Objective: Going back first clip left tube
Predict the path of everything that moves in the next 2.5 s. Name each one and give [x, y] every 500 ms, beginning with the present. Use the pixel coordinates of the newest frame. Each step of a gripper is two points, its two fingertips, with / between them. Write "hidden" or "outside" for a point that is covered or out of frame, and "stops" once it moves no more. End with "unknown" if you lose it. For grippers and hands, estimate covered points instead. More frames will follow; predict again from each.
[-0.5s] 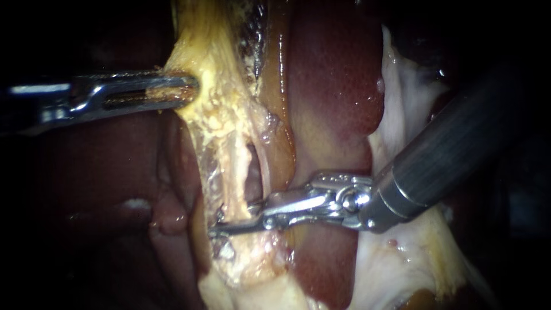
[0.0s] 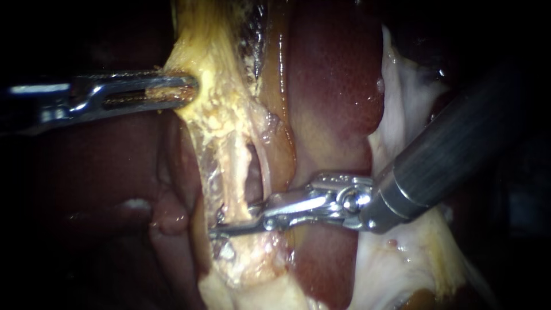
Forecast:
white surgical clip: [236, 226] [240, 227] [240, 227] [245, 226] [251, 225] [255, 225]
yellowish gallbladder with duct and artery: [229, 125] [230, 125] [230, 125] [240, 126] [250, 128] [258, 129]
left gripper: [199, 84]/[193, 95] [198, 84]/[192, 96] [197, 84]/[191, 96] [217, 87]/[211, 97] [237, 89]/[231, 99] [253, 90]/[247, 101]
right gripper: [210, 233]/[214, 226] [219, 252]/[224, 221] [264, 237]/[261, 192] [289, 225]/[284, 174] [314, 212]/[307, 156] [333, 202]/[325, 142]

